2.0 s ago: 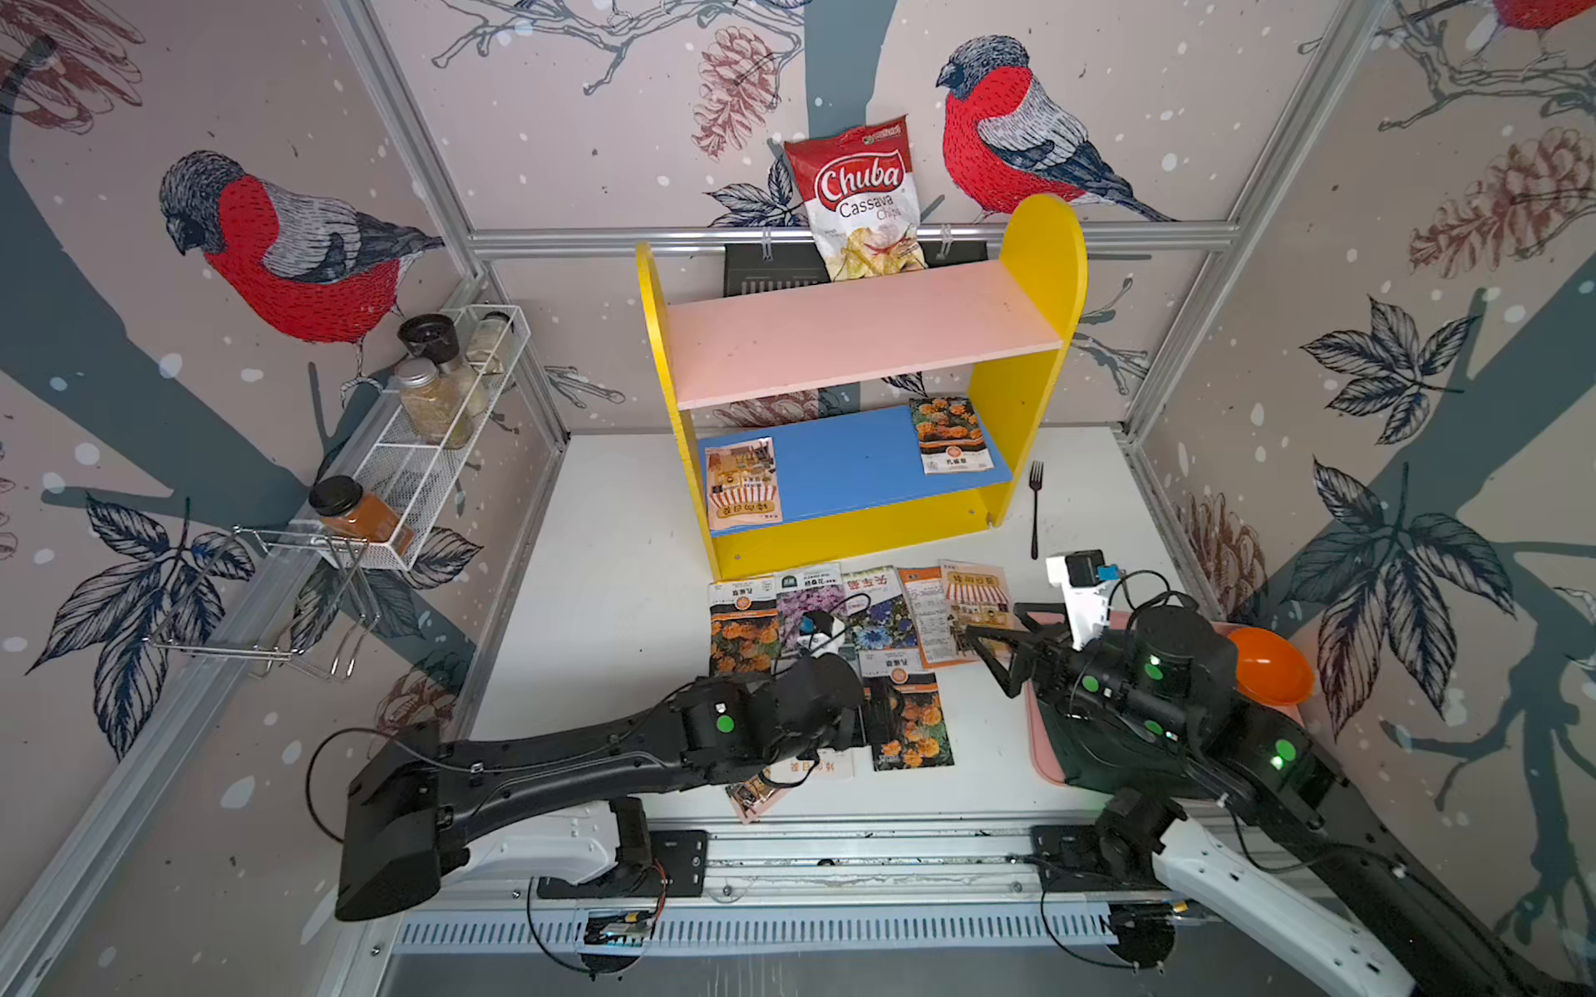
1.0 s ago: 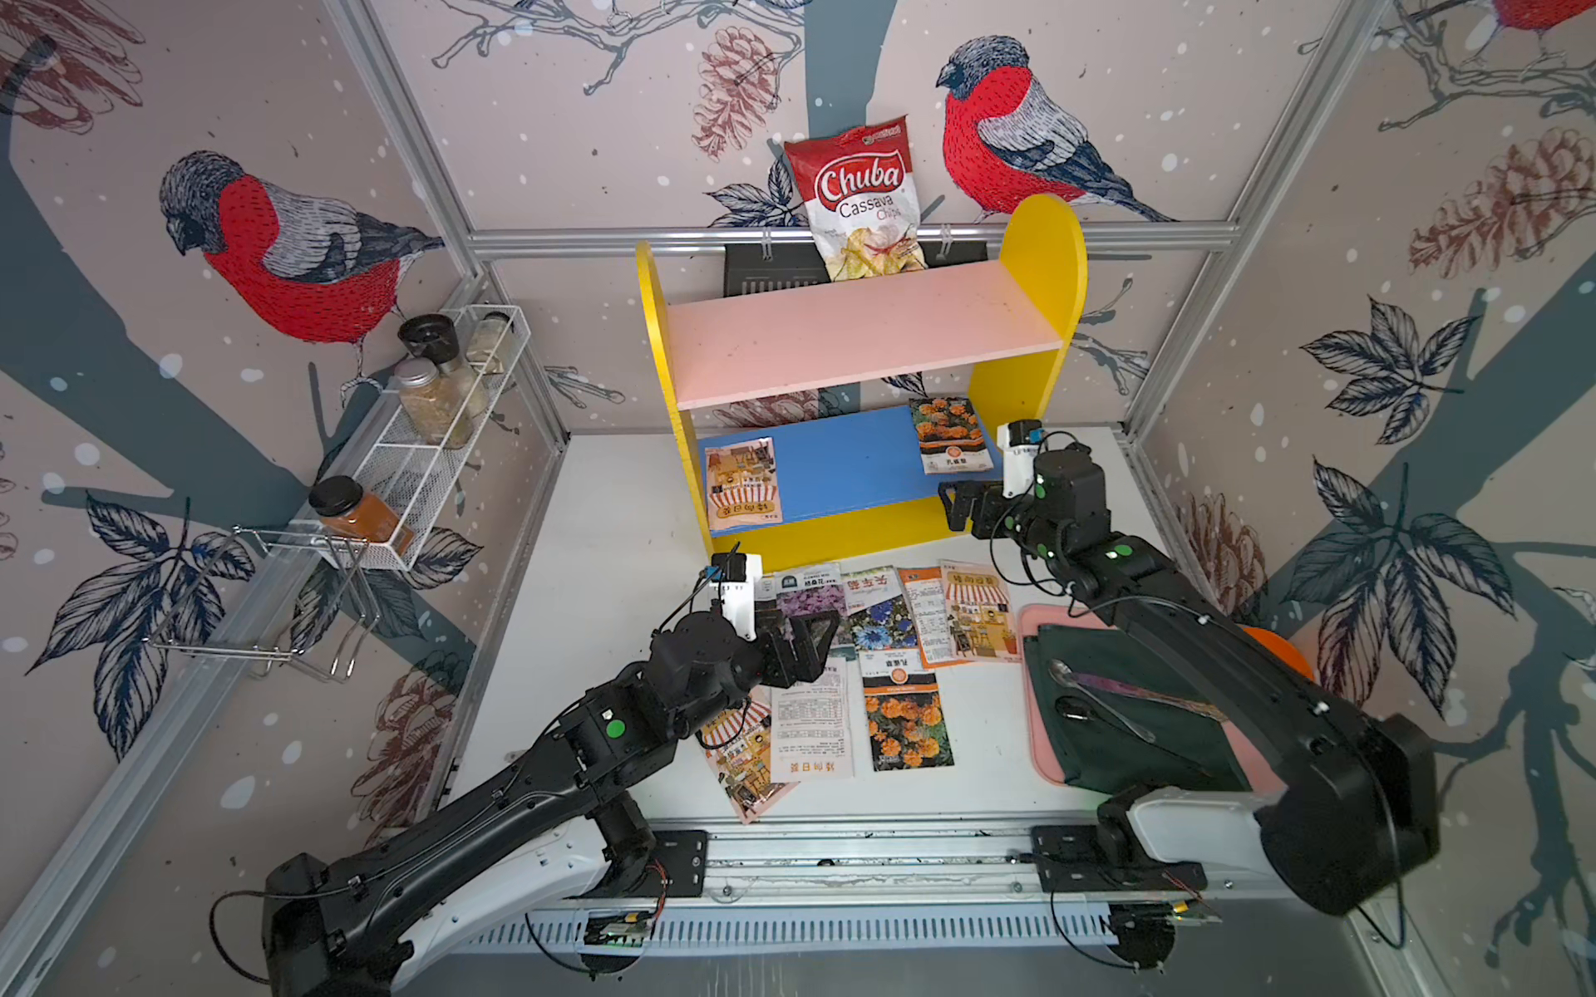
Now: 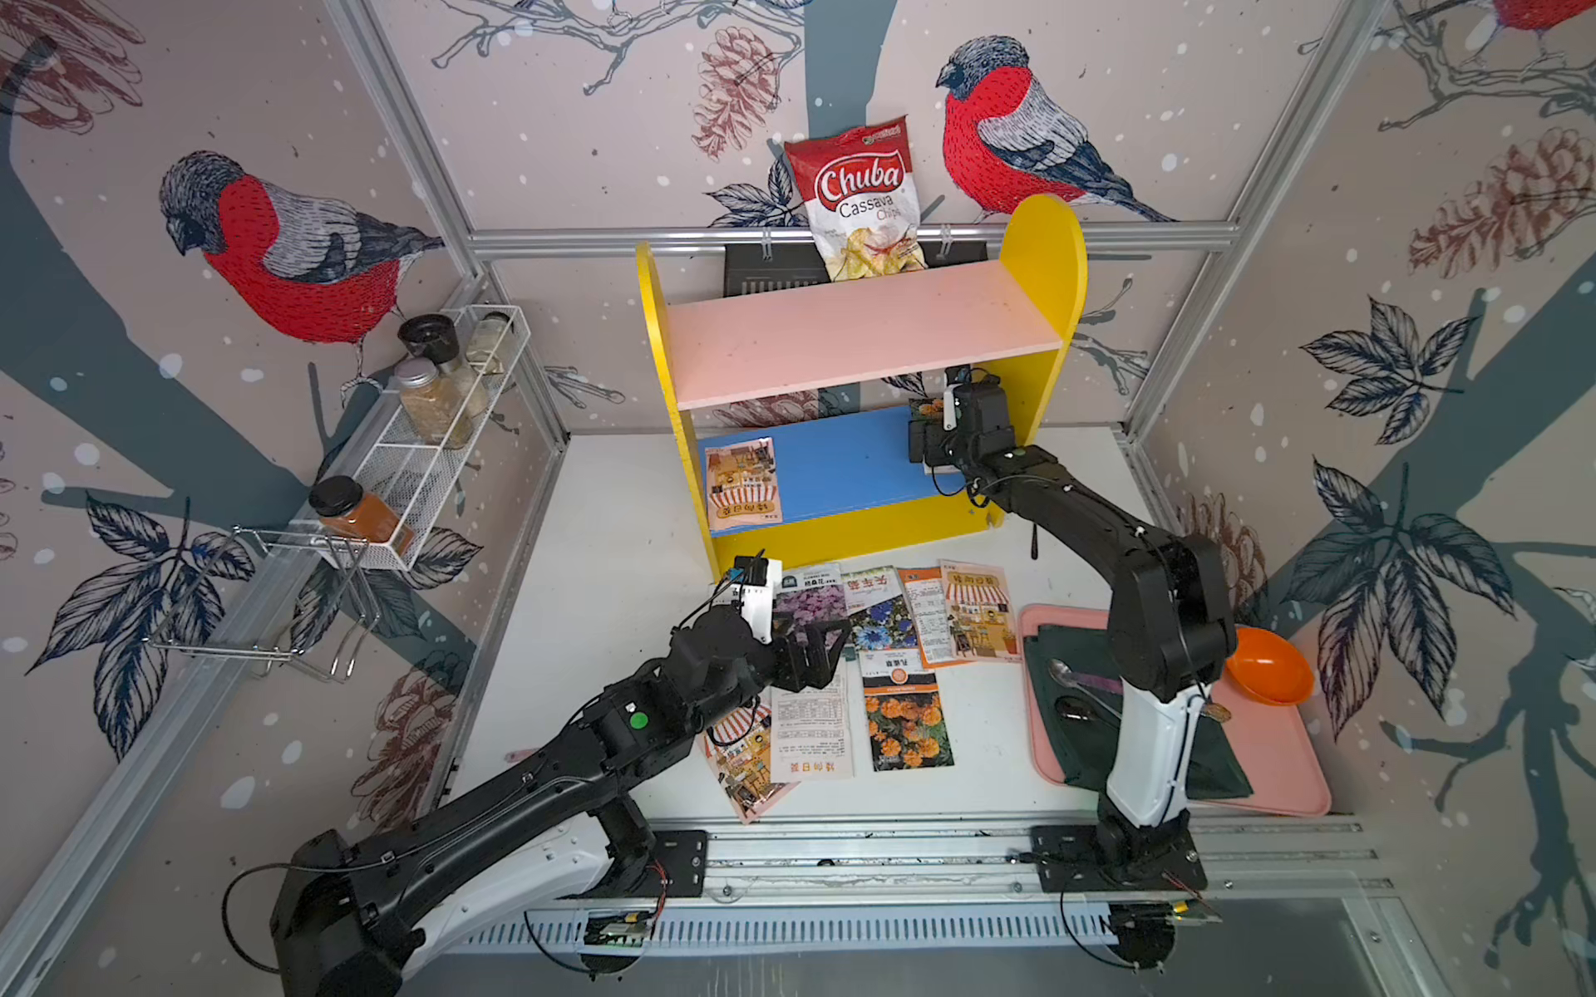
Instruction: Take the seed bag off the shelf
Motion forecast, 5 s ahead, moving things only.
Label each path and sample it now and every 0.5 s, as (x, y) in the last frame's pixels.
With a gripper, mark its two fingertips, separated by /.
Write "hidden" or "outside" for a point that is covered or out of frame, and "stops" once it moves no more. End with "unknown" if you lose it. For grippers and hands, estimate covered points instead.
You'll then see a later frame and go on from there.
orange marigold seed packet: (950, 434) (950, 434) (938, 441) (912, 459) (875, 473) (856, 478) stops
robot's left gripper: (793, 616)/(847, 625) (788, 613)/(842, 620) (779, 613)/(833, 620) (776, 611)/(830, 617) (773, 611)/(826, 615) (762, 607)/(815, 607) (778, 587)/(827, 583) (783, 581)/(831, 580) (776, 587)/(824, 586) stops
robot's right gripper: (911, 429)/(967, 424) (919, 432)/(974, 428) (907, 446)/(961, 440) (881, 473)/(935, 462) (842, 491)/(897, 481) (825, 493)/(881, 483) (877, 487)/(930, 486) (888, 508)/(918, 518) (884, 508)/(899, 516) (877, 508)/(883, 514) (878, 505)/(880, 507)

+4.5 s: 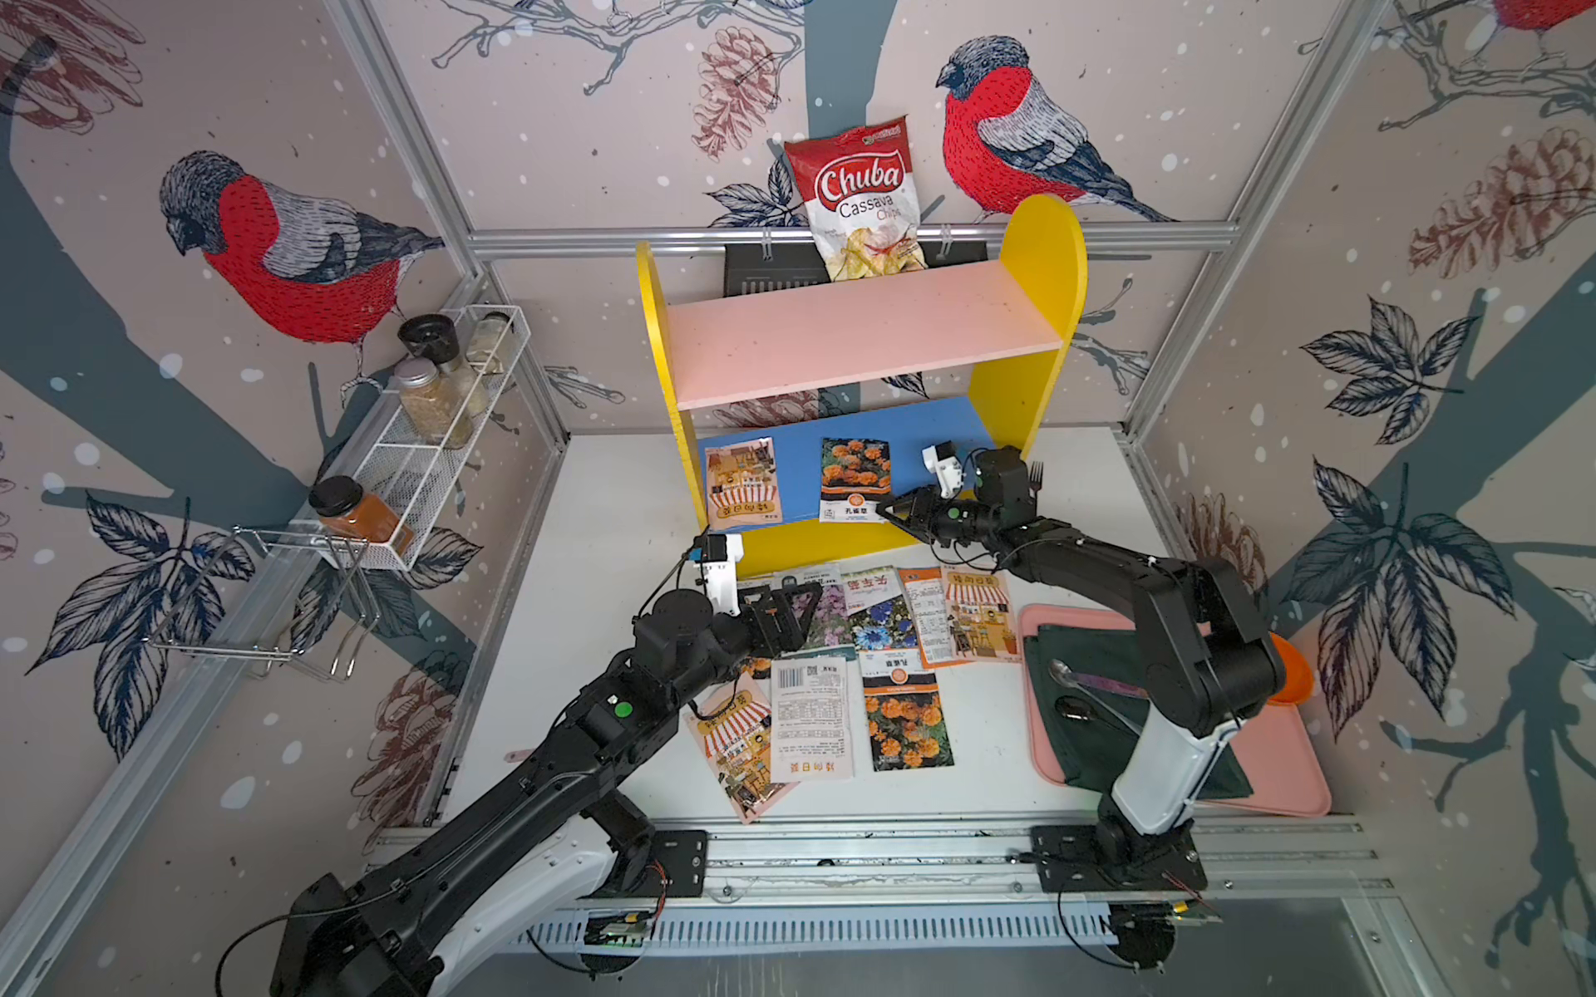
orange marigold seed packet: (855, 479) (858, 480) (860, 481) (840, 519) (822, 554) (819, 559) (824, 564) (848, 587) (876, 614) (910, 648) (943, 681)
robot's left gripper: (770, 589)/(819, 588) (768, 589)/(816, 588) (774, 584)/(814, 584) (782, 576)/(810, 577) (787, 569)/(801, 569) (794, 568)/(795, 568) (796, 569)/(797, 569) (801, 581)/(802, 581) (862, 630)/(863, 630) (909, 670)/(911, 669) (932, 685)/(934, 684)
robot's right gripper: (877, 508)/(883, 514) (878, 505)/(880, 507) (895, 507)/(896, 508) (884, 558)/(885, 558) (869, 593)/(870, 593) (867, 594)/(867, 594) (864, 595)/(873, 591) (911, 579)/(941, 567) (956, 628)/(997, 613) (972, 641)/(1014, 627) (978, 649)/(1022, 635)

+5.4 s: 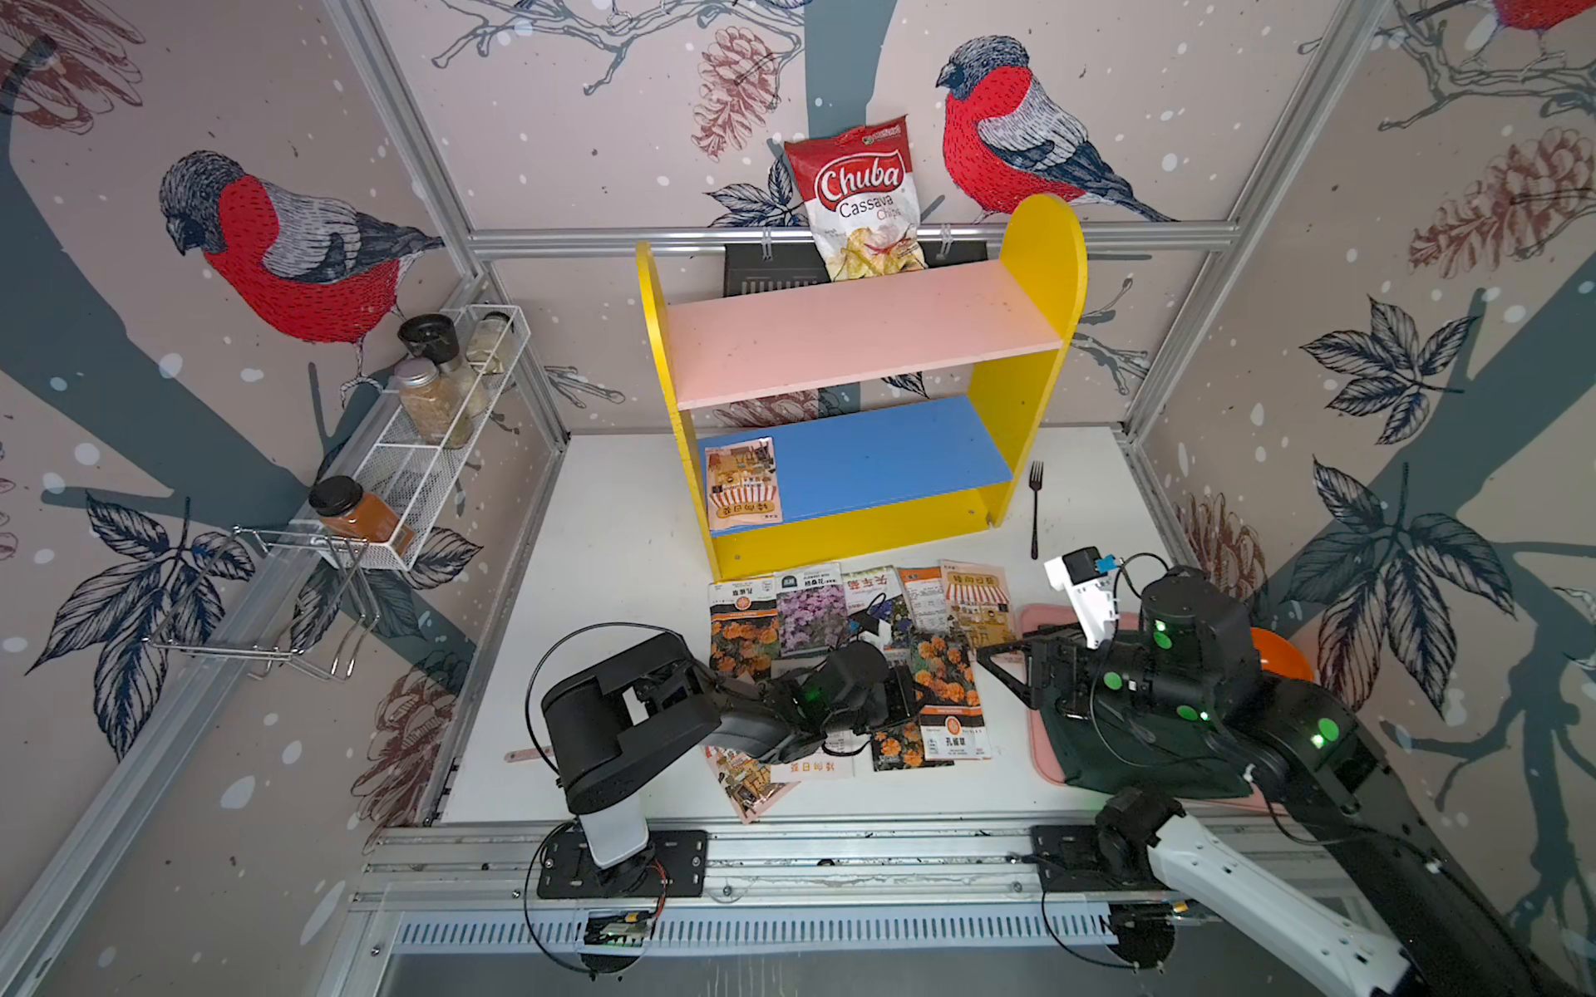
robot's left gripper: (930, 696)/(932, 695) (920, 709)/(922, 708) (902, 706)/(933, 699) (855, 670)/(912, 662) (765, 617)/(821, 613) (705, 604)/(762, 603) (692, 602)/(753, 607) (699, 603)/(762, 615) (689, 597)/(751, 603) stops
robot's right gripper: (978, 655)/(1022, 640) (978, 659)/(1022, 645) (979, 661)/(1022, 647) (978, 655)/(1021, 642) (928, 602)/(969, 597) (892, 557)/(928, 560) (819, 521)/(853, 531) (751, 493)/(799, 485) (727, 485)/(775, 469) (711, 492)/(758, 469) (723, 499)/(770, 475)

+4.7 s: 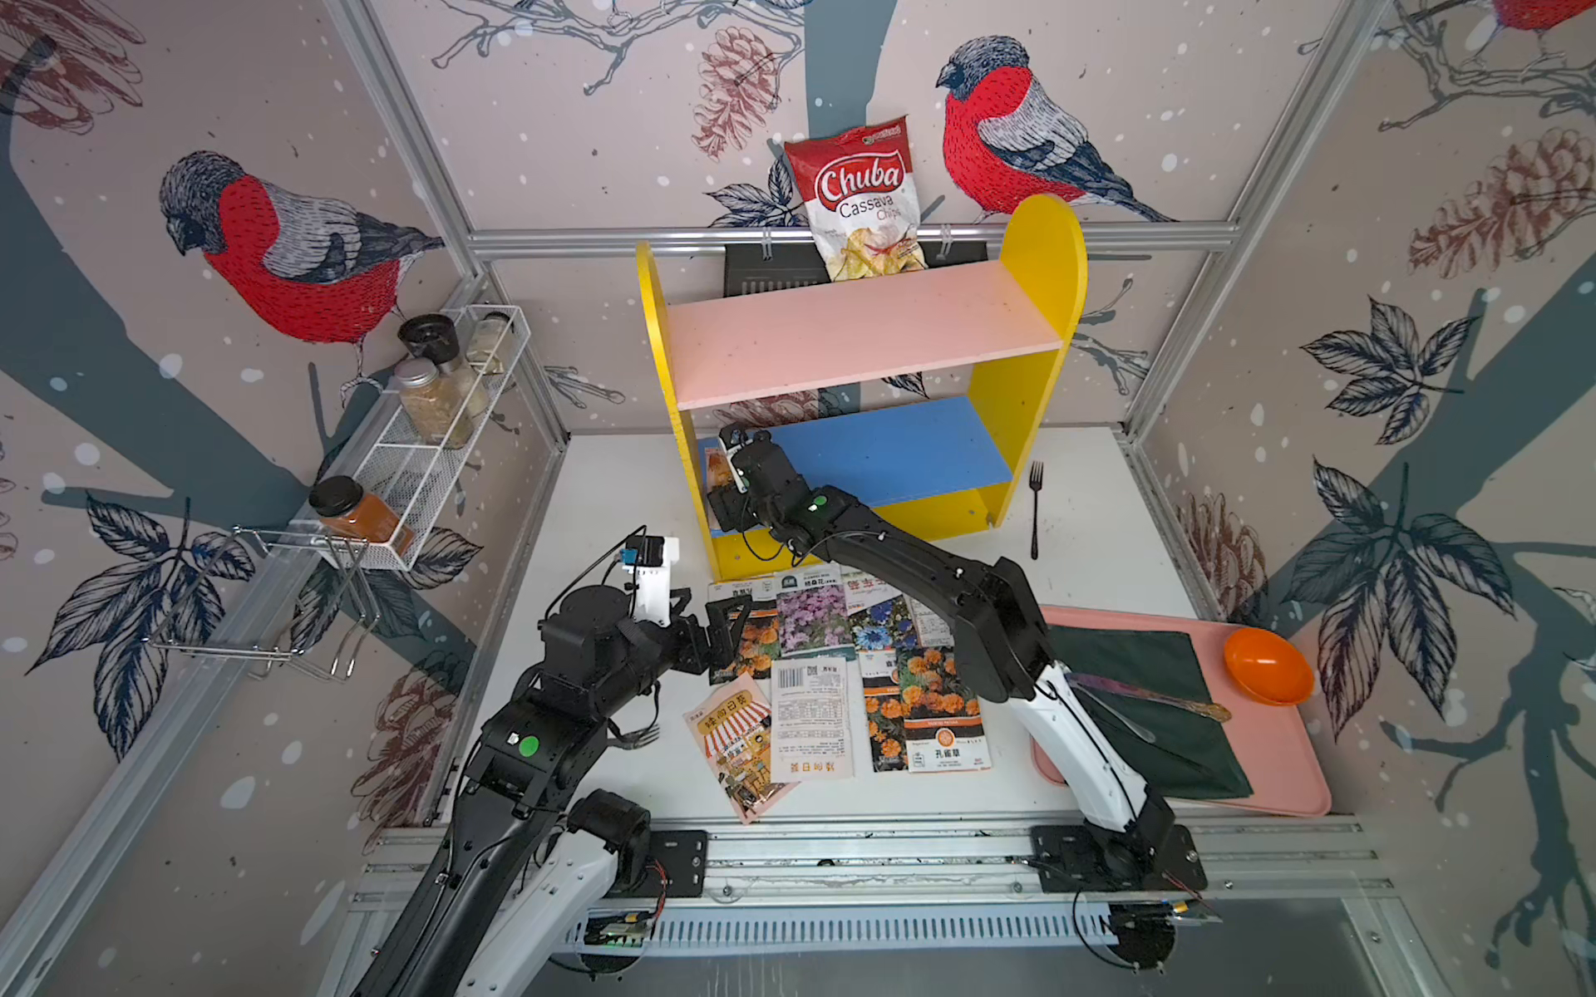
seed packet with striped awning picture: (741, 484) (754, 490) (762, 497) (766, 503) (768, 503) (768, 503) (768, 503) (767, 502) (764, 500) (768, 498) (789, 497)
robot's left gripper: (692, 592)/(750, 600) (692, 597)/(749, 604) (695, 596)/(752, 605) (702, 599)/(757, 611) (727, 616)/(773, 638) (723, 623)/(768, 646) (719, 622)/(766, 645) (719, 622)/(765, 646) (719, 622)/(765, 645) (716, 622)/(762, 643) (716, 620)/(753, 621)
robot's right gripper: (712, 497)/(759, 472) (735, 505)/(782, 481) (755, 527)/(802, 501) (773, 498)/(825, 476) (825, 506)/(868, 503) (807, 522)/(831, 533) (801, 523)/(818, 538) (796, 517)/(807, 531) (797, 516)/(803, 525) (801, 519)/(801, 521) (823, 517)/(824, 519)

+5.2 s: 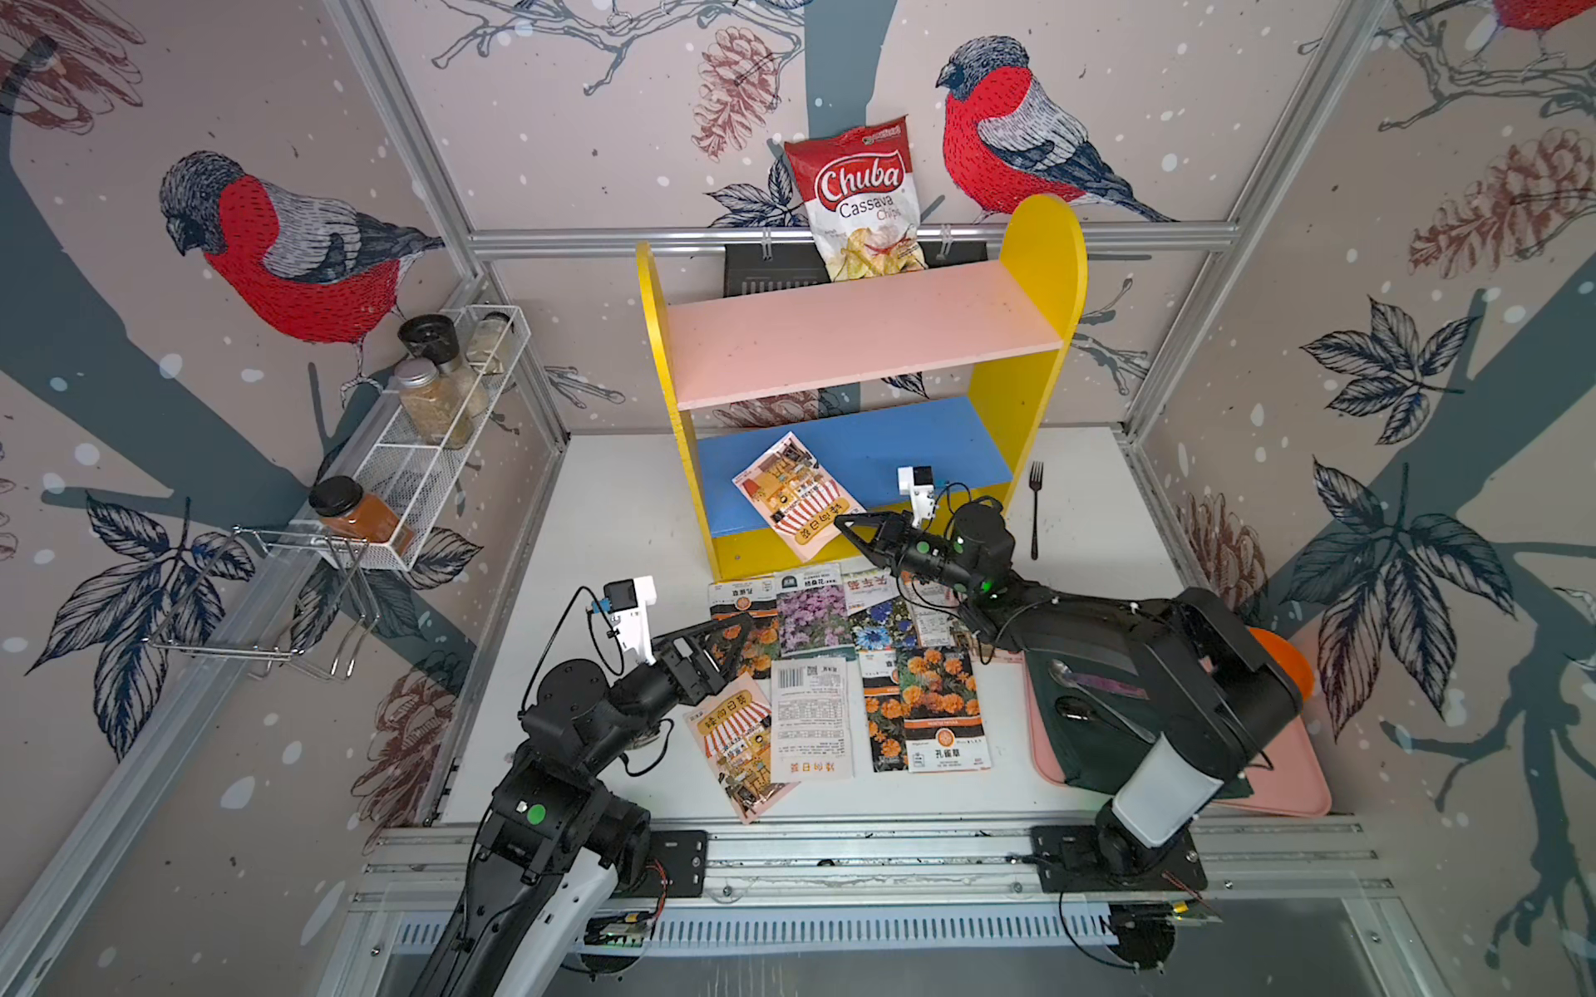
seed packet with striped awning picture: (798, 496) (778, 532) (763, 555) (757, 561) (752, 563) (762, 567) (836, 610) (920, 661) (958, 677) (988, 693) (990, 702)
robot's left gripper: (722, 622)/(750, 618) (727, 601)/(739, 594) (729, 592)/(738, 586) (733, 583)/(737, 580) (735, 580)/(735, 580) (738, 578)/(738, 578) (819, 619)/(819, 618) (908, 669)/(909, 669) (958, 682)/(959, 681) (977, 693)/(979, 693) (975, 696)/(978, 696)
robot's right gripper: (836, 521)/(836, 522) (822, 559)/(822, 559) (814, 583)/(814, 583) (808, 591)/(809, 591) (807, 593)/(808, 593) (810, 594)/(826, 595) (887, 588)/(932, 576) (949, 588)/(1002, 579) (972, 592)/(1026, 584) stops

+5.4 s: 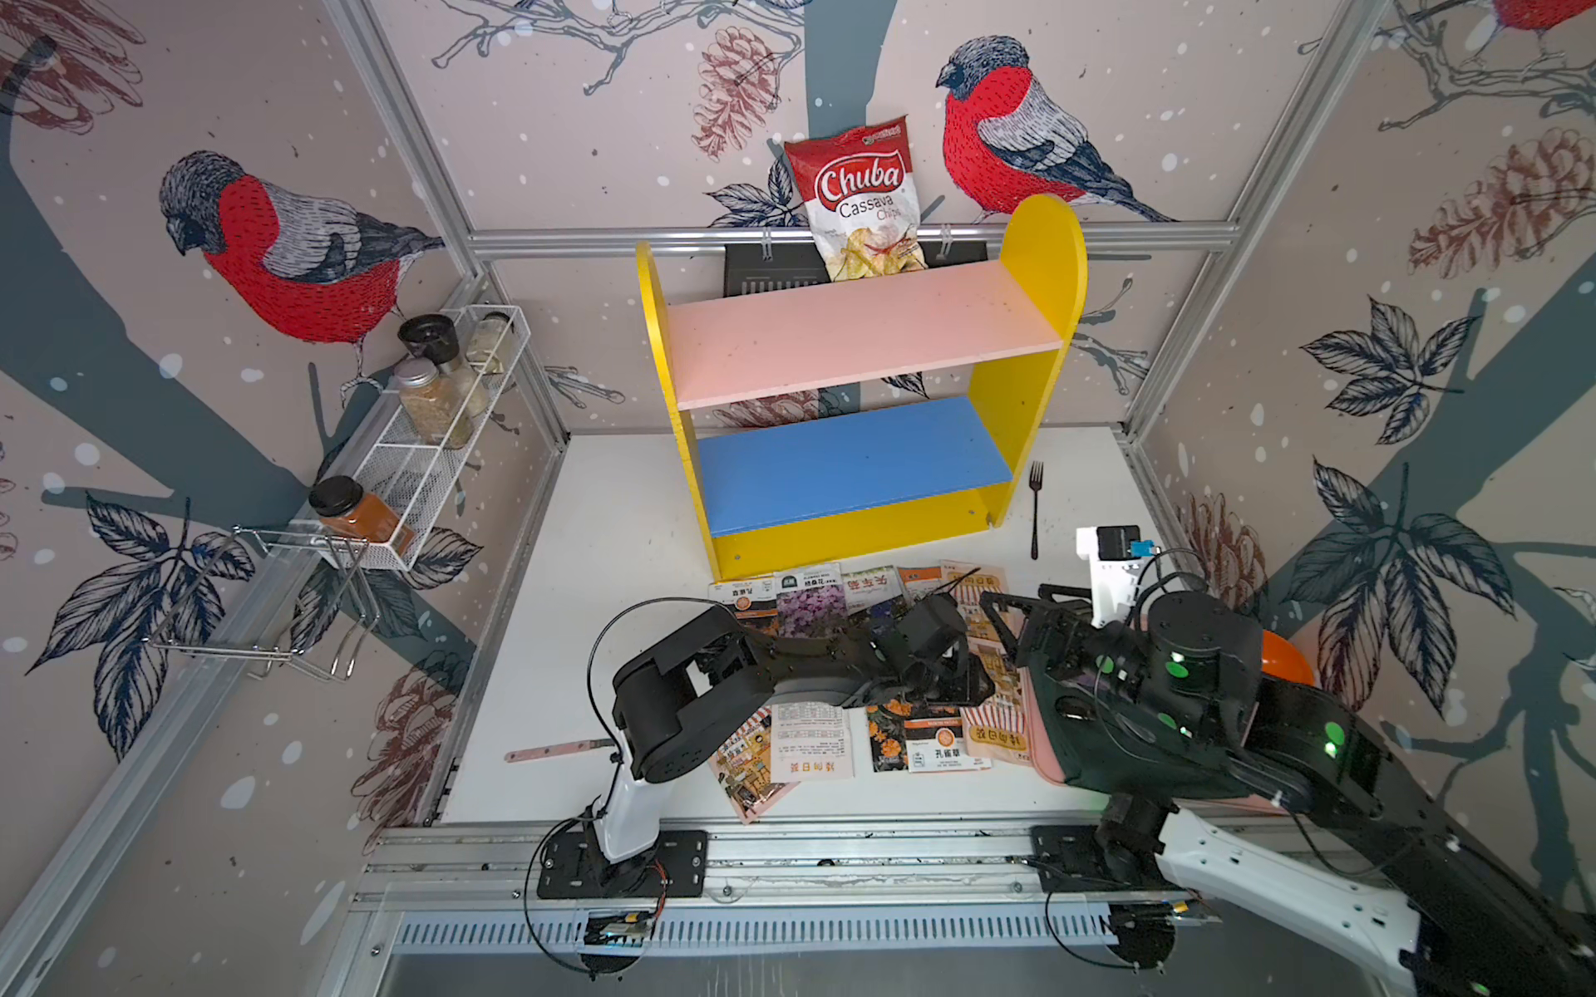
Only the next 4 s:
robot's left gripper: (967, 690)/(996, 690) (938, 680)/(999, 686) (870, 641)/(932, 653) (707, 574)/(769, 566) (631, 580)/(692, 556) (601, 595)/(664, 576) (592, 588)/(654, 571) (605, 576)/(666, 567) (617, 558)/(677, 553)
robot's right gripper: (982, 597)/(1038, 589) (995, 592)/(1050, 586) (1005, 595)/(1062, 588) (1002, 566)/(1068, 565) (1057, 544)/(1121, 561) (1080, 557)/(1144, 576) (1062, 547)/(1126, 559) (1048, 561)/(1112, 570) (1056, 550)/(1120, 561)

